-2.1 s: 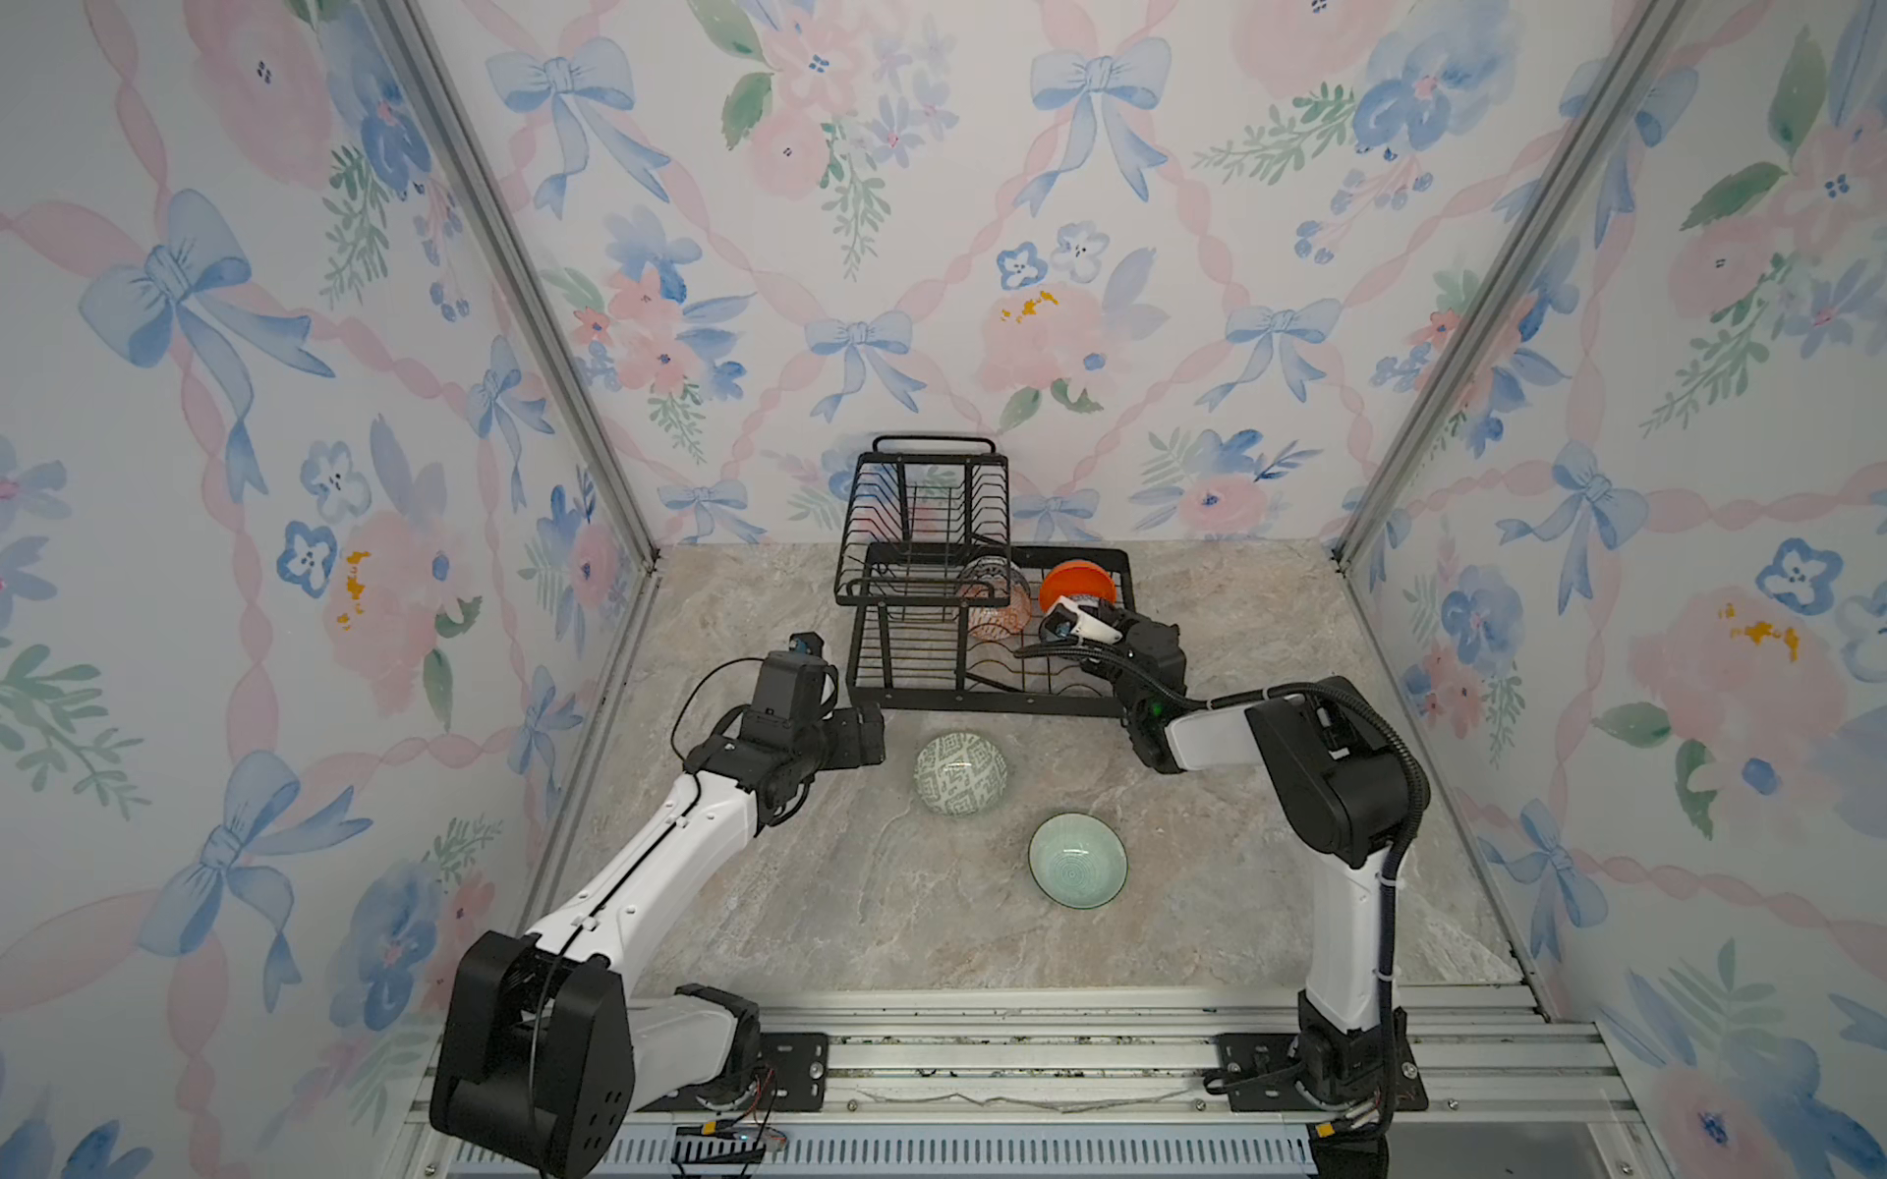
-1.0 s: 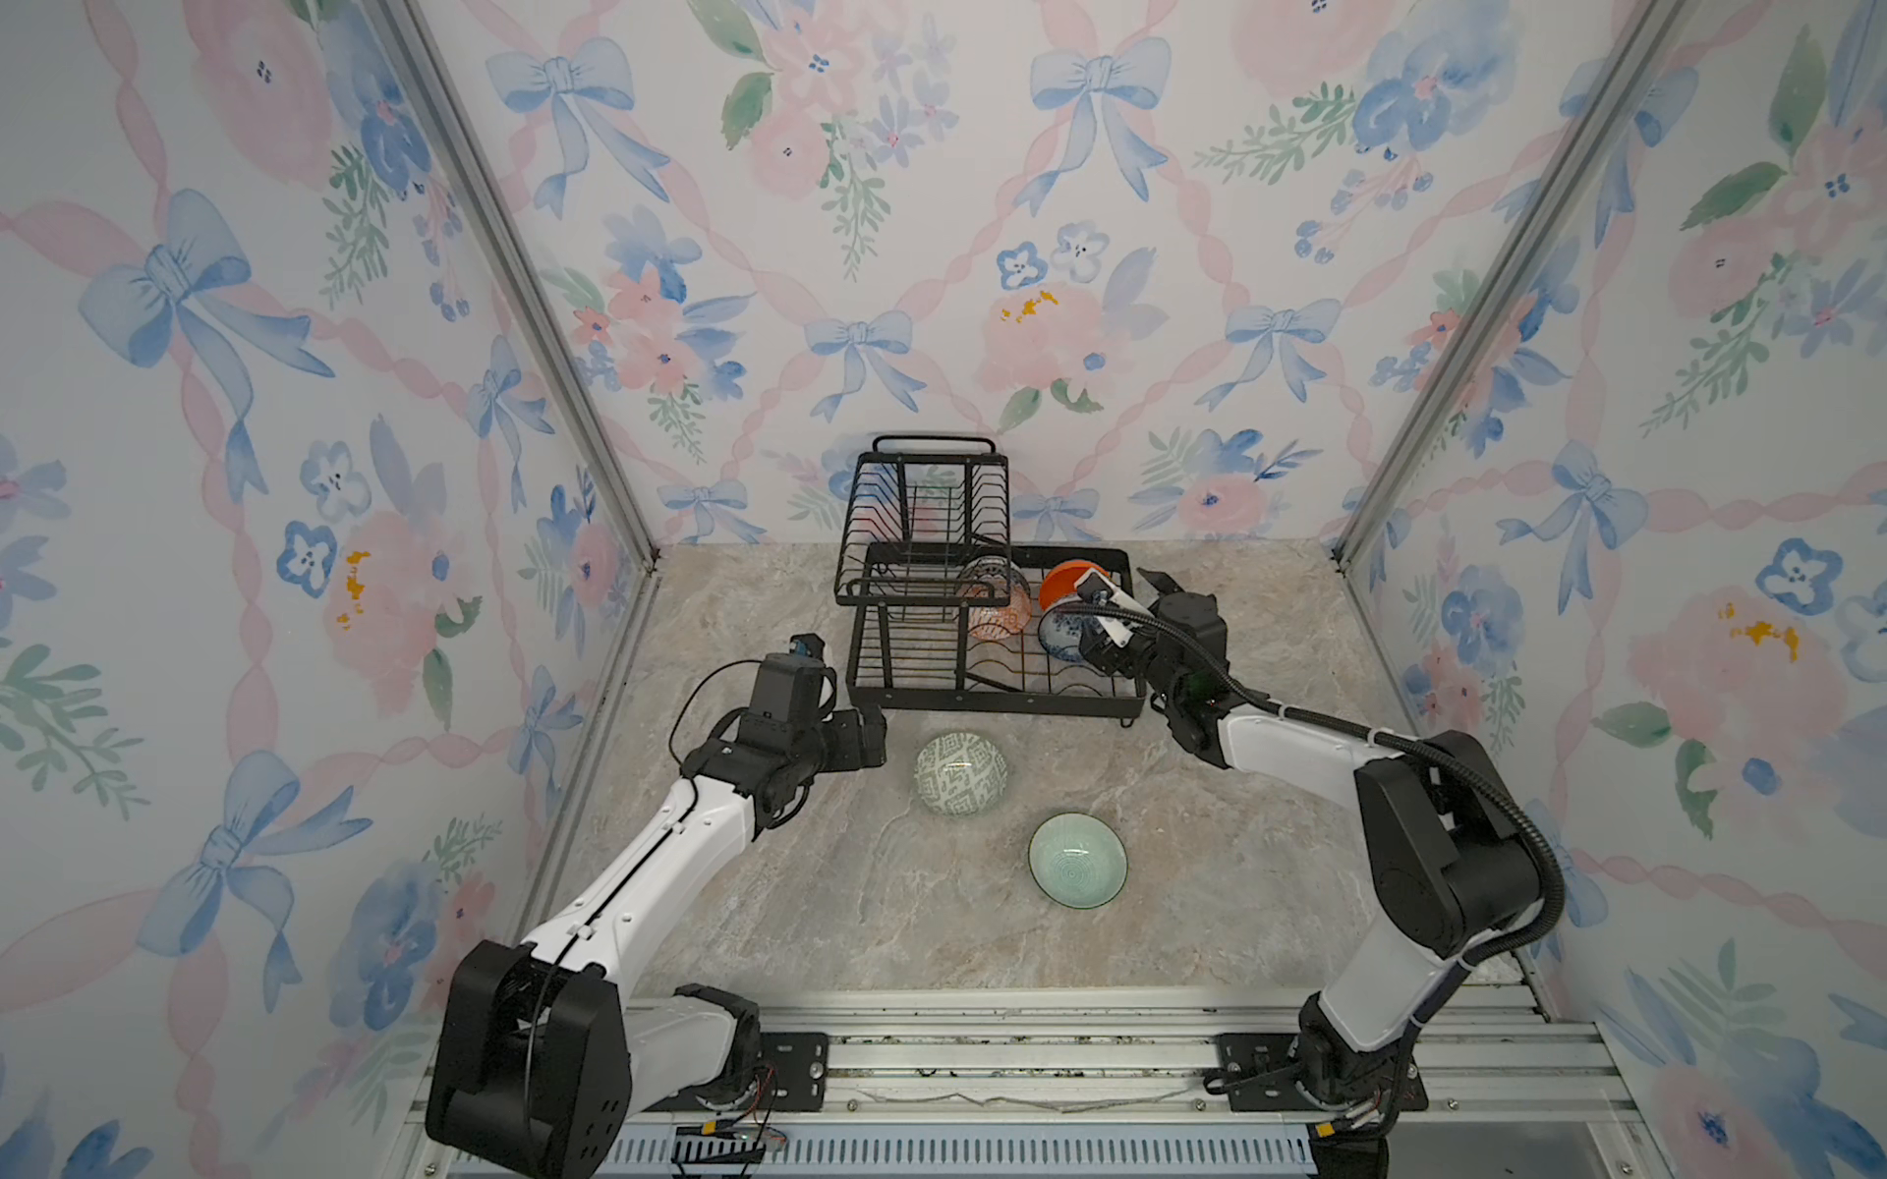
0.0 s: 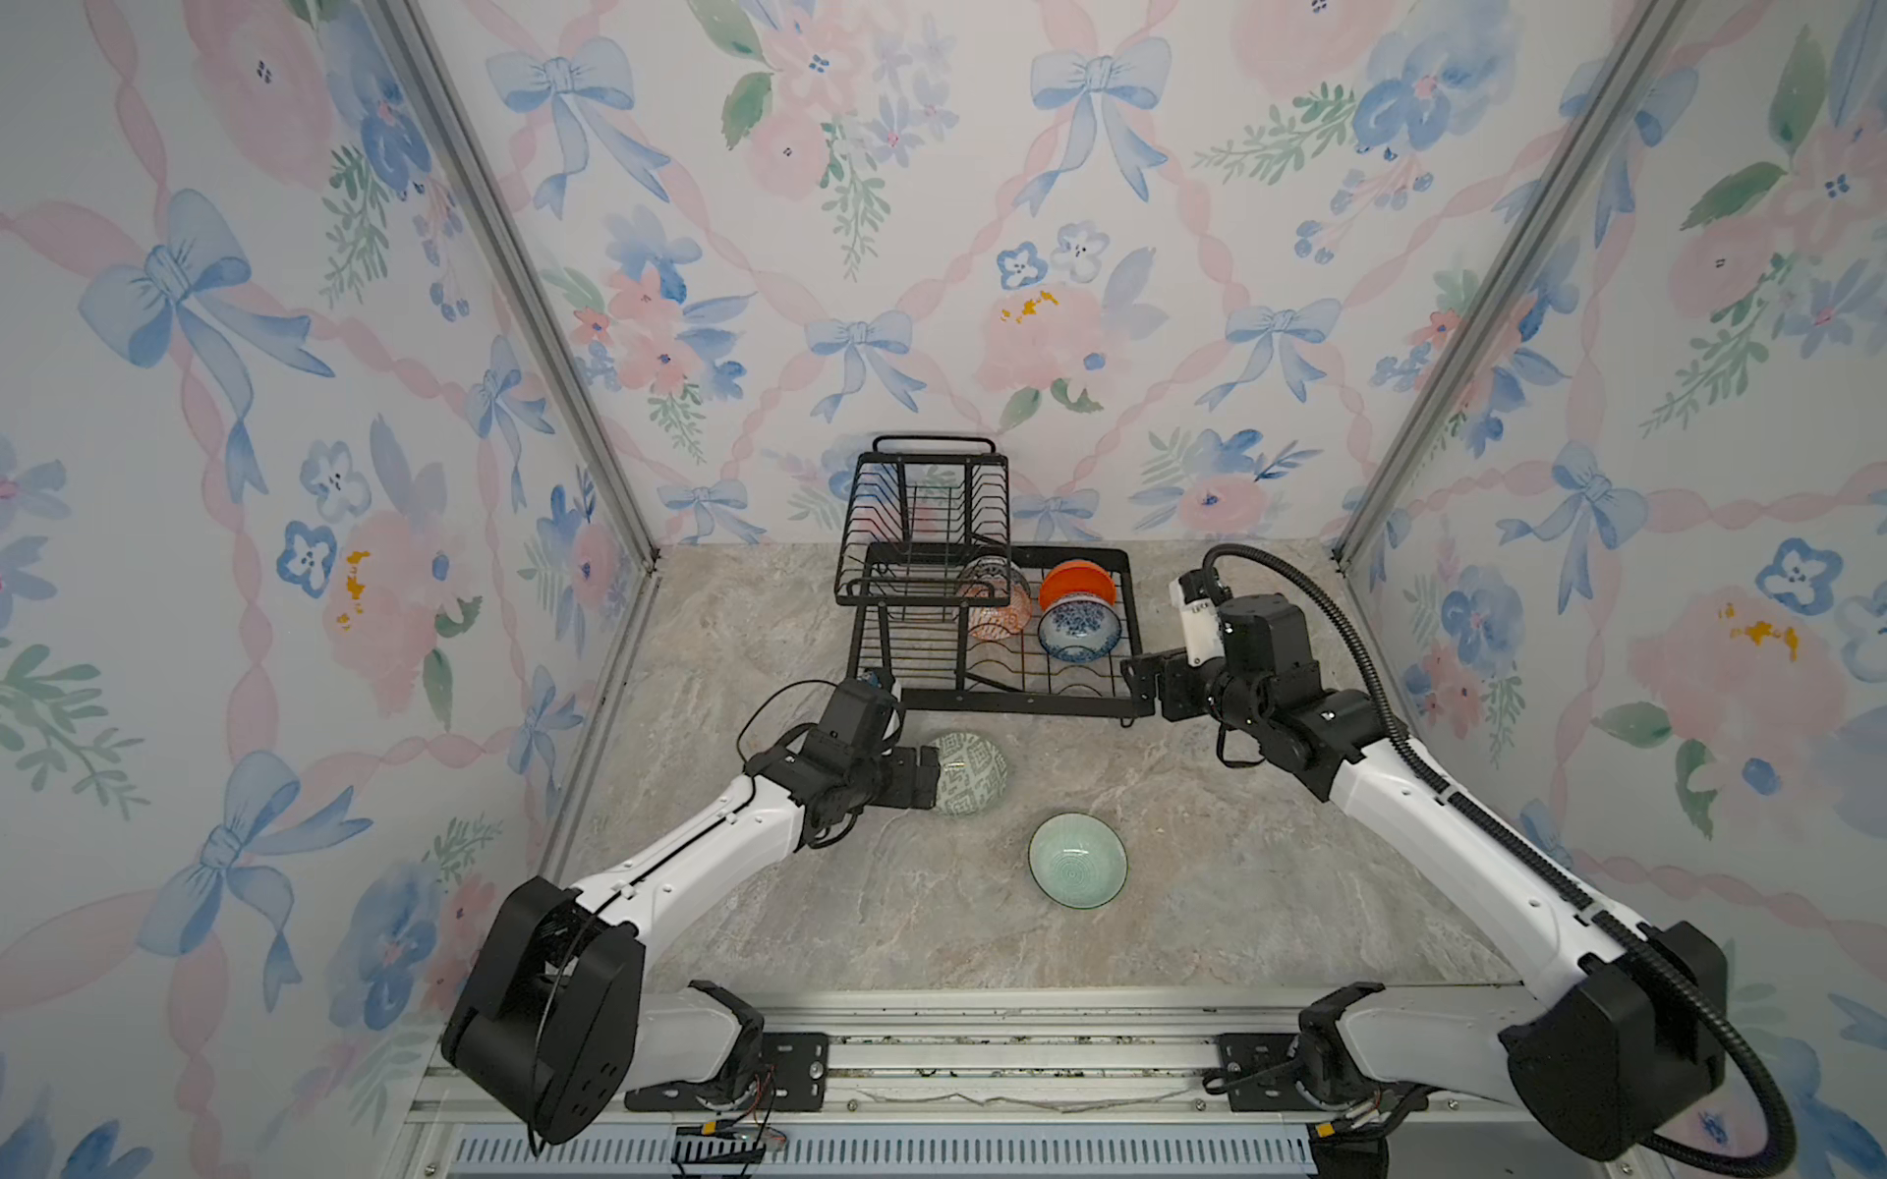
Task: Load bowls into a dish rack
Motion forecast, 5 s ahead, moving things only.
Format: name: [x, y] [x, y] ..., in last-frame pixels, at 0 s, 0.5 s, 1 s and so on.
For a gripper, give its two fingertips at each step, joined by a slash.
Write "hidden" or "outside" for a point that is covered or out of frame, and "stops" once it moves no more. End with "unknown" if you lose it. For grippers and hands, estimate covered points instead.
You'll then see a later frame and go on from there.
green patterned bowl: [958, 772] [958, 772] [958, 772] [958, 773] [959, 777] [962, 787] [967, 785] [991, 752] [1026, 701] [1048, 690] [1058, 690]
left gripper: [938, 755]/[935, 805] [947, 765]/[944, 815] [948, 770]/[945, 819] [942, 773]/[939, 818] [938, 776]/[935, 812] [940, 778]/[938, 802] [944, 774]/[940, 798] [967, 746]/[961, 769] [1000, 699]/[994, 722] [1024, 687]/[1016, 711] [1034, 687]/[1025, 710]
right gripper: [1129, 660]/[1129, 704] [1123, 691]/[1129, 737] [1119, 709]/[1126, 753] [1114, 716]/[1123, 760] [1114, 716]/[1123, 760] [1114, 716]/[1123, 760] [1113, 714]/[1122, 758] [1106, 696]/[1112, 740] [1076, 681]/[1088, 725] [1076, 681]/[1094, 722] [1084, 681]/[1105, 717]

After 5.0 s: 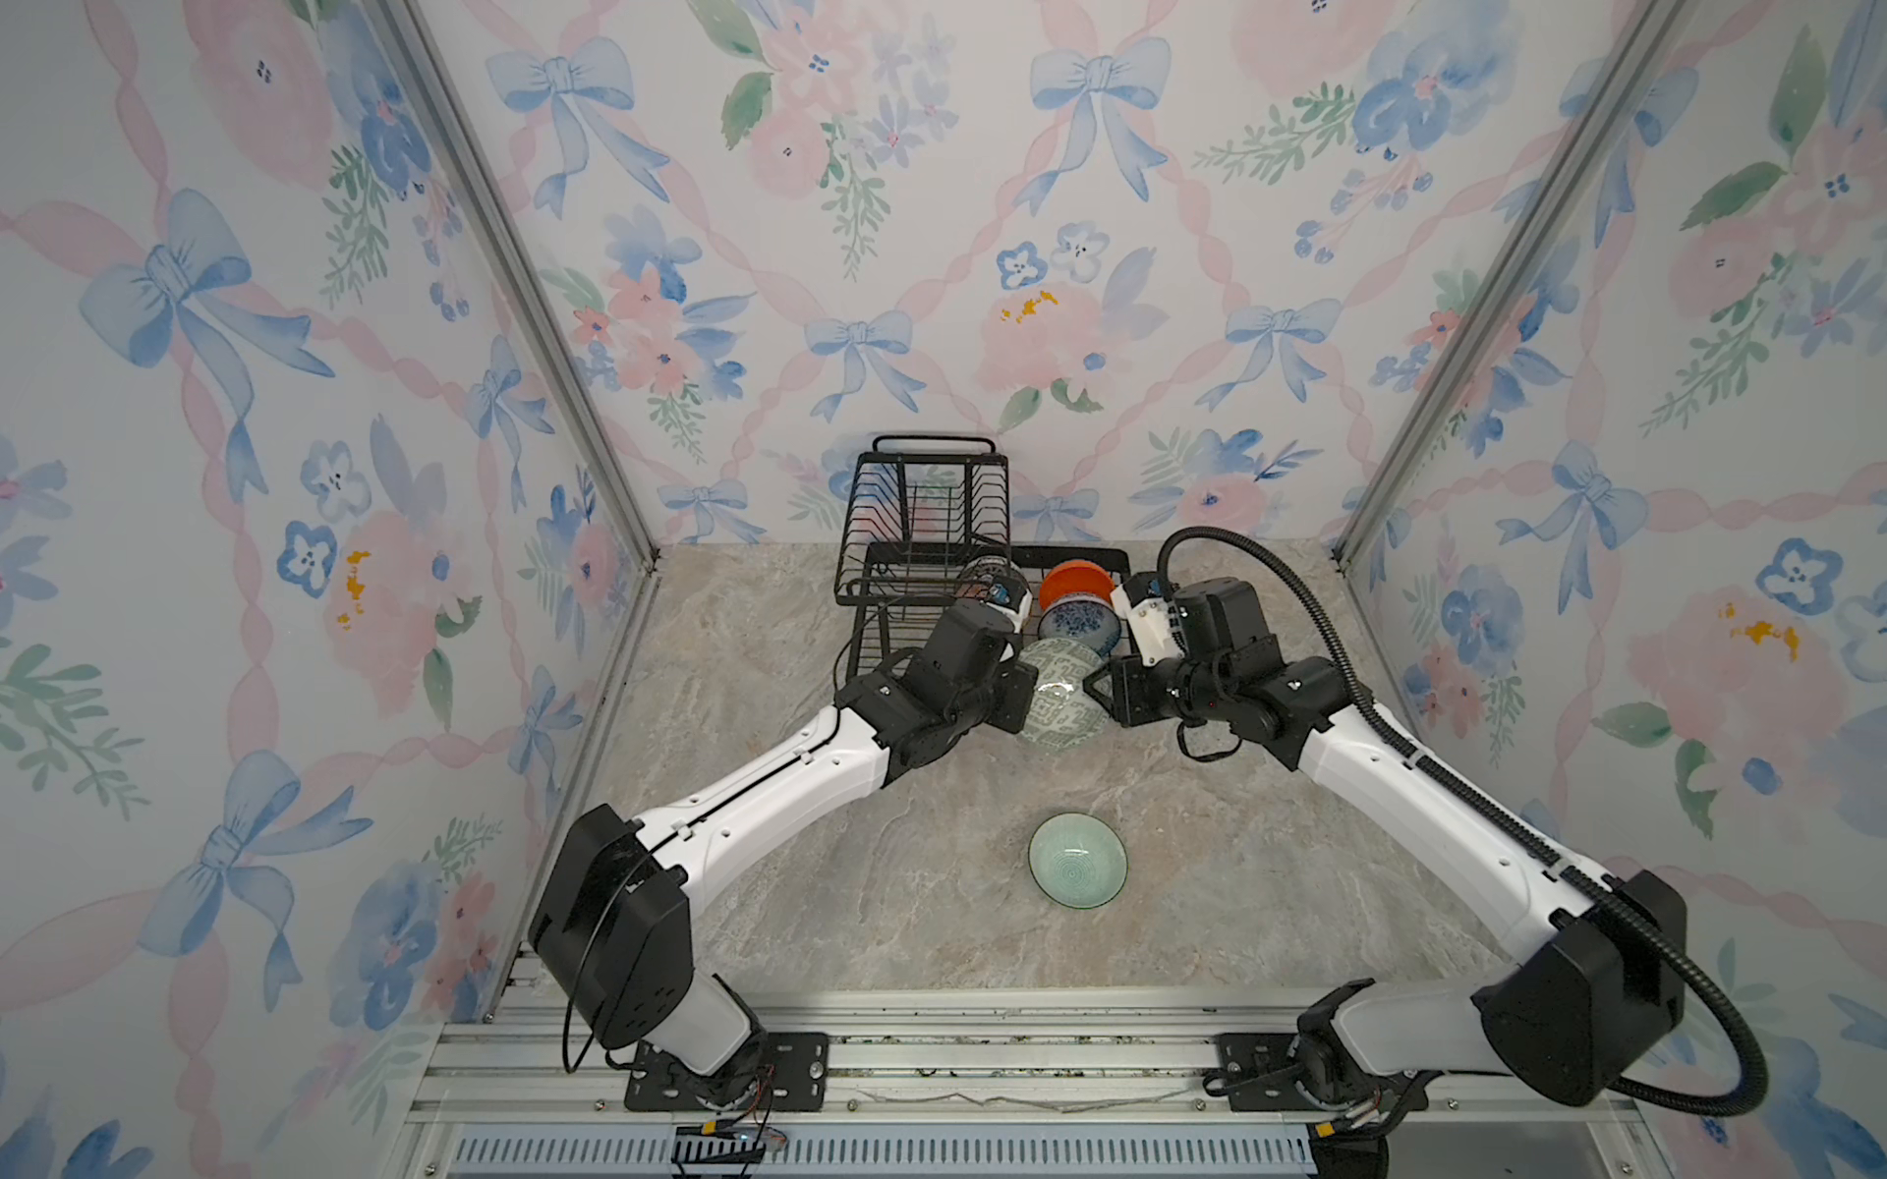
green patterned bowl: [1058, 690] [1068, 690] [1073, 690] [1079, 692] [1084, 693] [1092, 679] [1083, 653] [1052, 635] [1020, 635] [1004, 645] [1001, 654]
left gripper: [1035, 687]/[1026, 710] [1045, 686]/[1036, 712] [1064, 678]/[1047, 731] [1039, 680]/[1026, 735] [993, 692]/[984, 746] [946, 709]/[941, 760] [922, 716]/[918, 767] [904, 718]/[903, 767] [892, 716]/[892, 763] stops
right gripper: [1085, 681]/[1106, 716] [1094, 684]/[1106, 704] [1097, 684]/[1109, 704] [1107, 684]/[1116, 703] [1113, 682]/[1122, 702] [1122, 670]/[1127, 689] [1108, 651]/[1112, 668] [1072, 640]/[1079, 656] [1036, 645]/[1045, 660] [1017, 656]/[1026, 670] [1010, 659]/[1019, 674]

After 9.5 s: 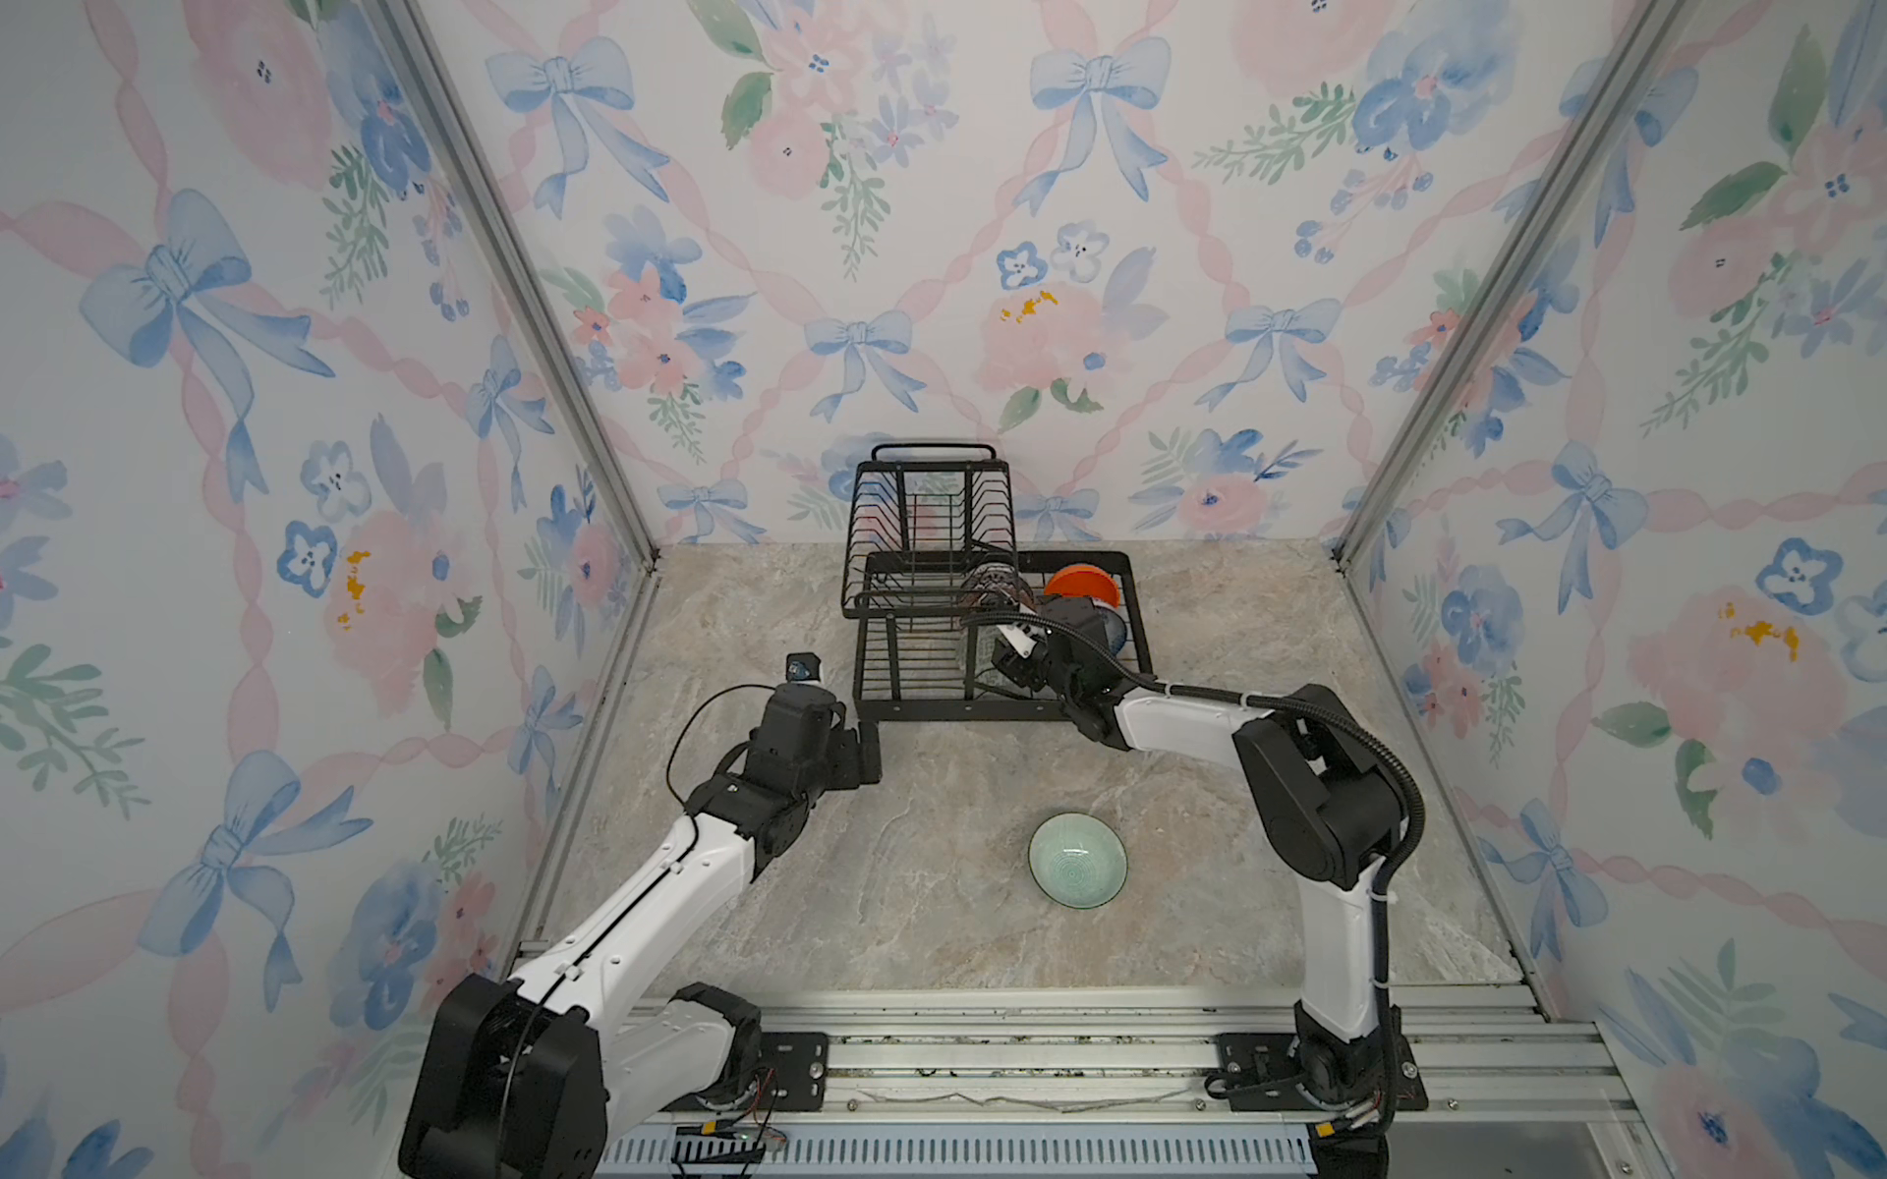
left gripper: [879, 731]/[879, 778] [879, 731]/[879, 778] [879, 731]/[879, 778] [879, 731]/[879, 778] [879, 731]/[879, 778] [879, 731]/[879, 778] [883, 732]/[883, 780] [890, 734]/[890, 784] [963, 753]/[954, 808] [1027, 808]/[1005, 863] [1059, 835]/[1034, 887]
right gripper: [997, 654]/[1002, 672] [1002, 653]/[1004, 676] [1009, 651]/[1008, 679] [1021, 652]/[1017, 682] [1038, 654]/[1032, 687] [1064, 651]/[1058, 687] [1140, 643]/[1132, 684] [1232, 643]/[1226, 695] [1231, 657]/[1225, 708] stops

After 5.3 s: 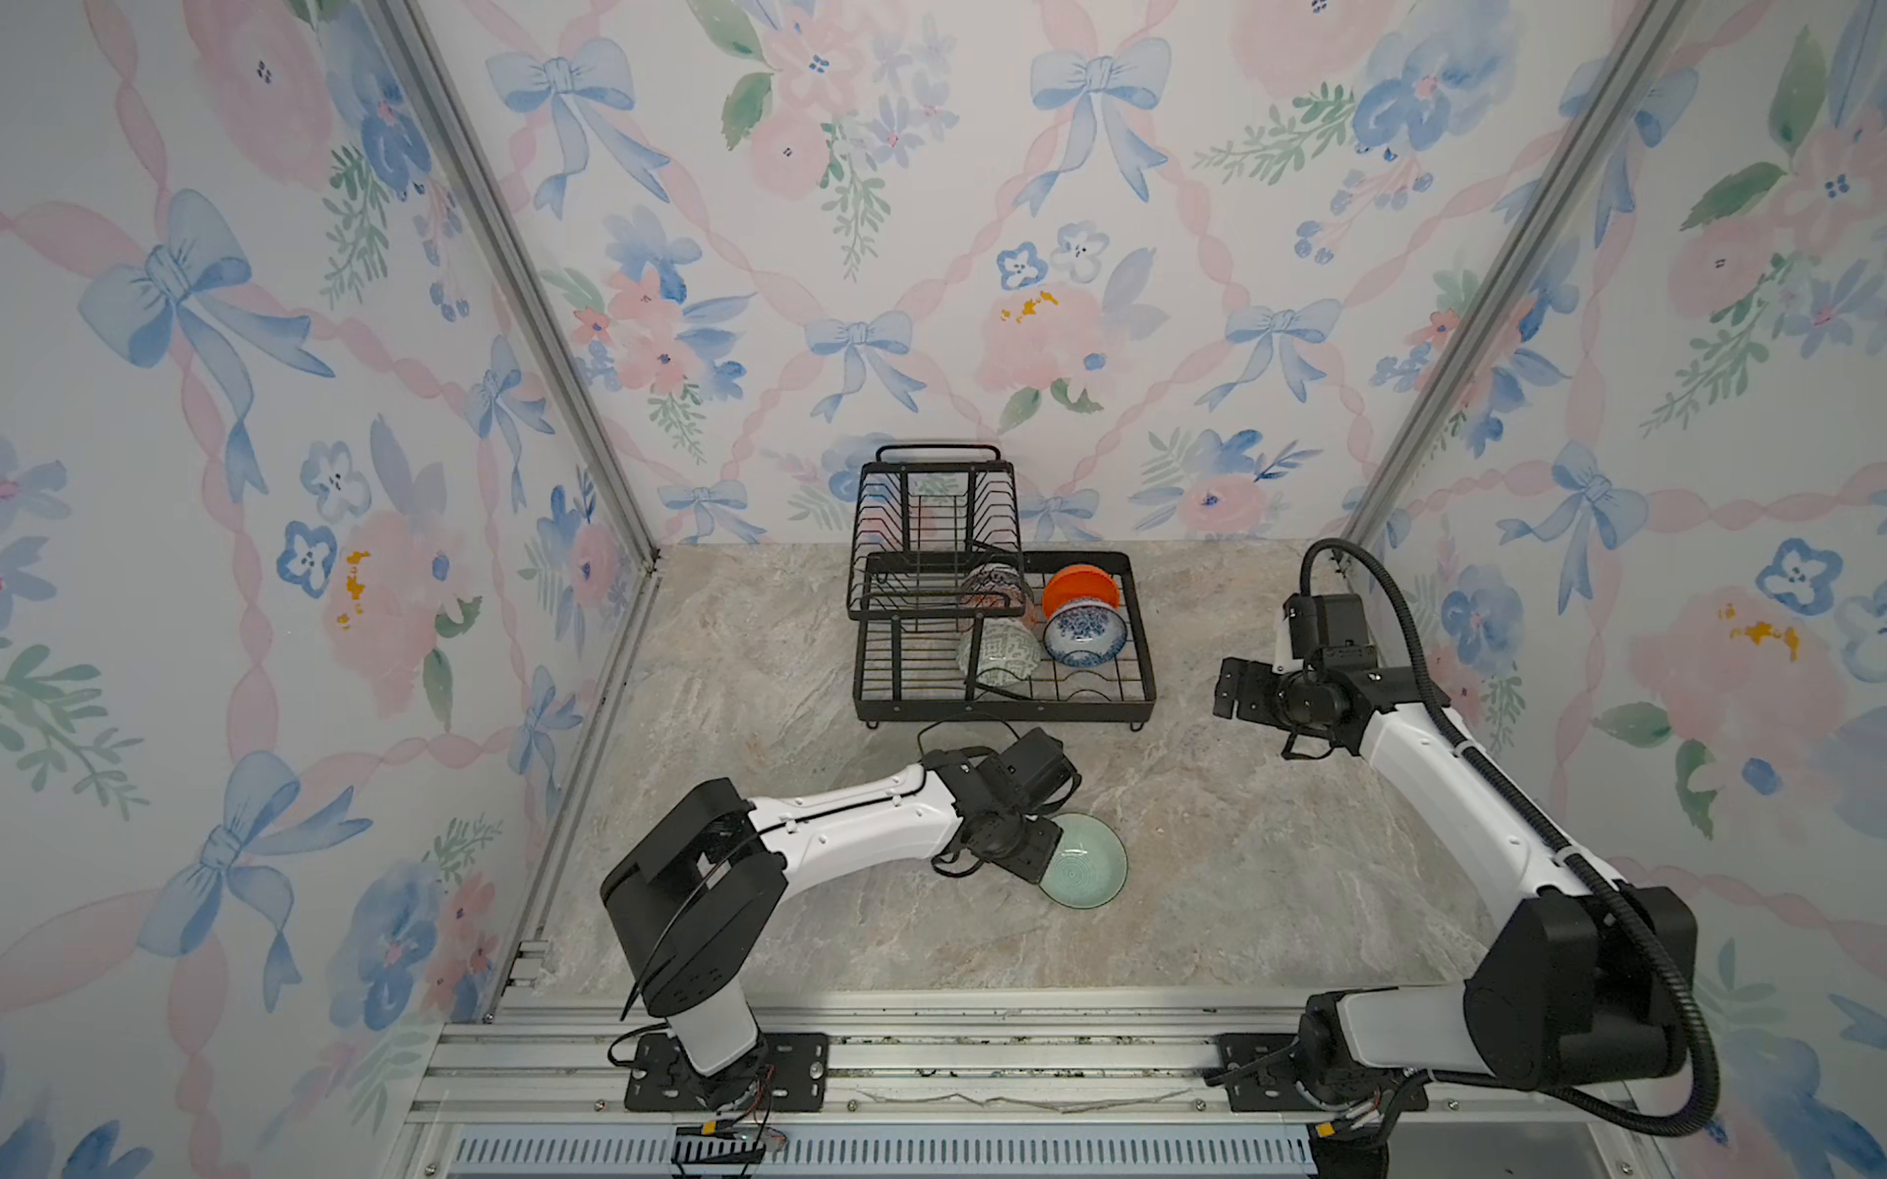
plain mint green bowl: [1076, 861] [1076, 861] [1078, 865] [1074, 830] [1062, 752] [1061, 697] [1073, 669] [1082, 648] [1086, 646] stops
left gripper: [1061, 831]/[1038, 881] [1067, 831]/[1044, 875] [1067, 837]/[1051, 866] [1060, 809]/[1049, 830] [1046, 743]/[1036, 763] [1043, 694]/[1035, 714] [1056, 664]/[1047, 685] [1064, 643]/[1056, 663] [1073, 632]/[1053, 674] [1076, 622]/[1049, 678] [1057, 623]/[1033, 680]
right gripper: [1221, 663]/[1215, 713] [1221, 663]/[1215, 713] [1221, 663]/[1215, 713] [1209, 652]/[1205, 701] [1184, 629]/[1185, 674] [1159, 619]/[1163, 663] [1133, 626]/[1140, 668] [1113, 635]/[1123, 670] [1114, 641]/[1123, 663] [1120, 646]/[1127, 664] [1127, 648]/[1133, 666]

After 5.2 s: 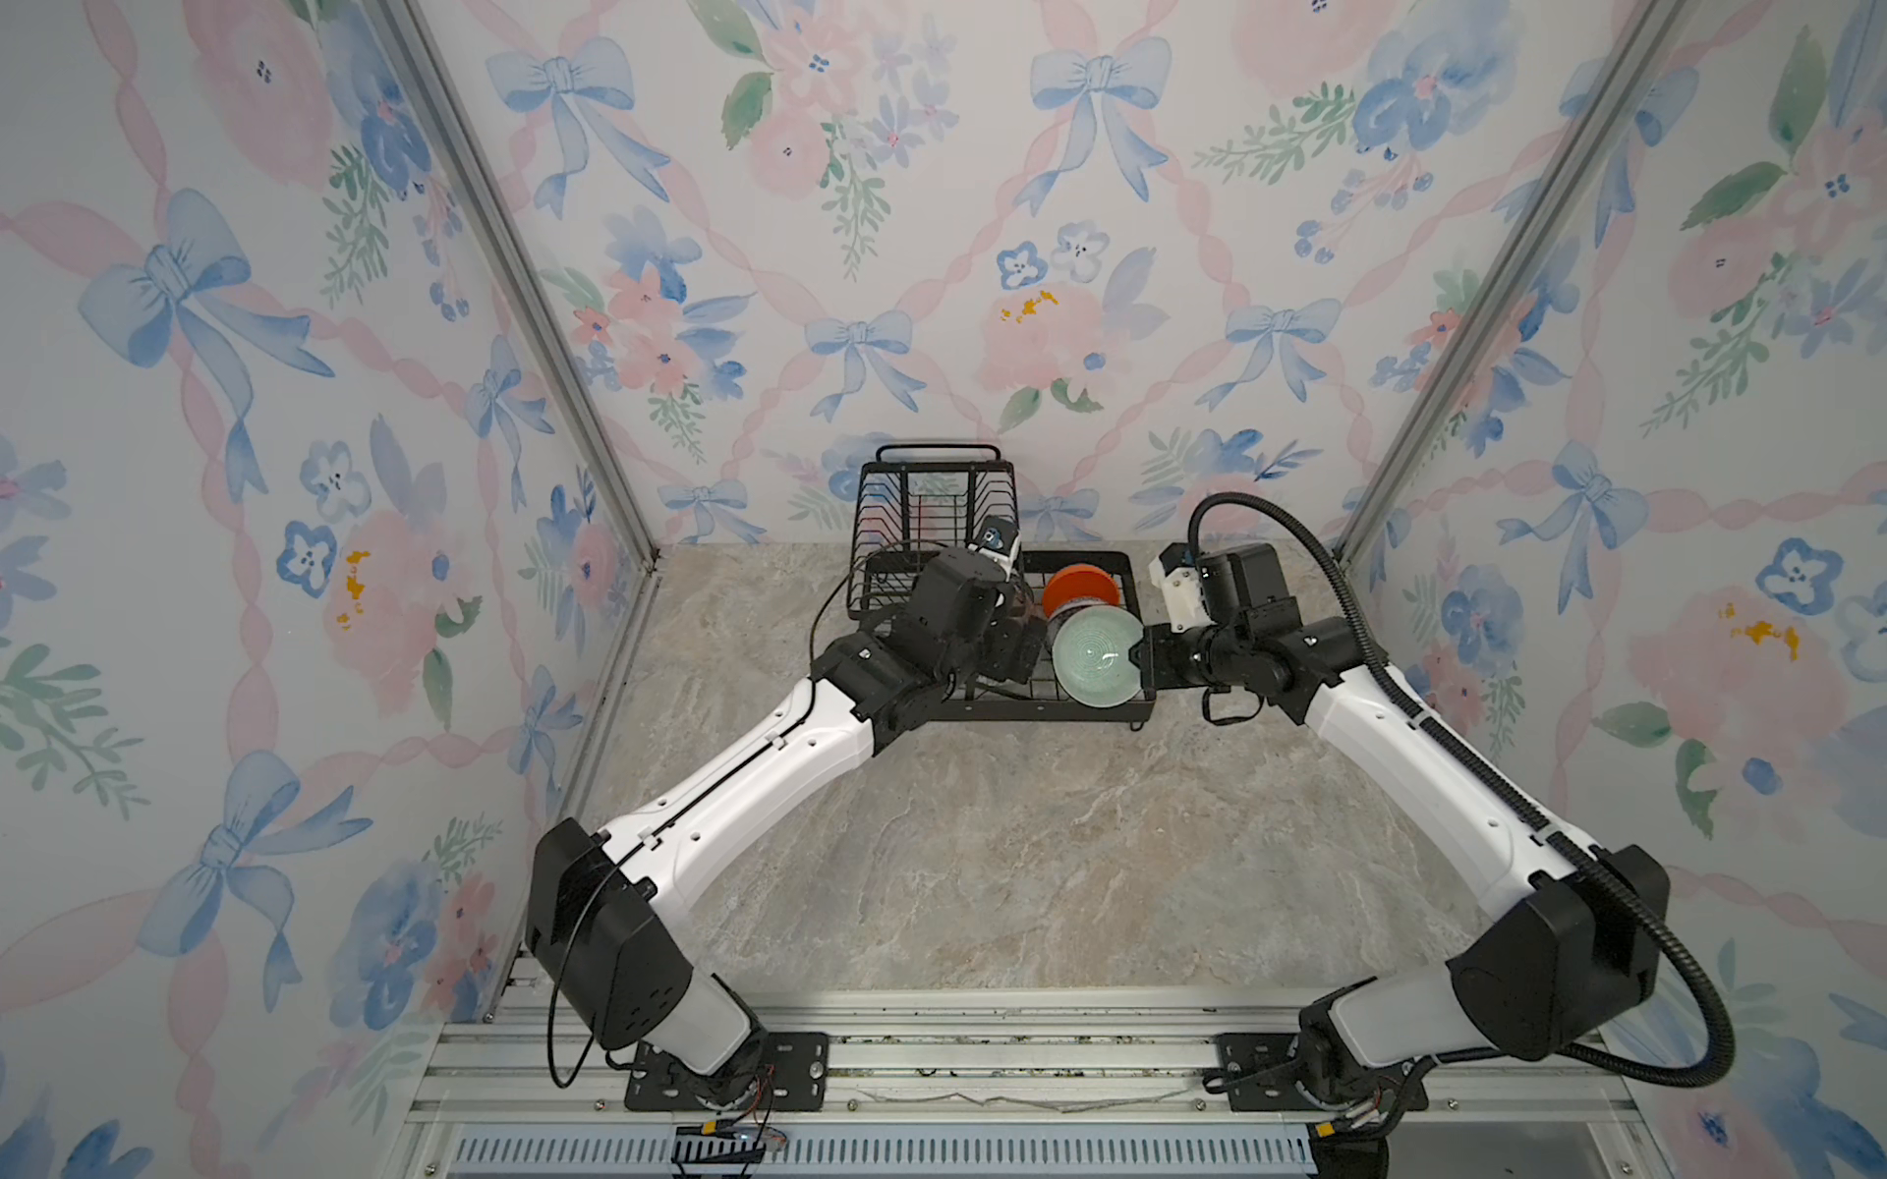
left gripper: [1047, 625]/[1026, 681] [963, 664]/[952, 720] [907, 715]/[903, 766] [892, 732]/[889, 785] stops
right gripper: [1129, 648]/[1135, 666] [1127, 651]/[1134, 669] [1119, 656]/[1128, 674] [1099, 662]/[1107, 677] [1087, 662]/[1096, 676] [1083, 668]/[1092, 680] stops

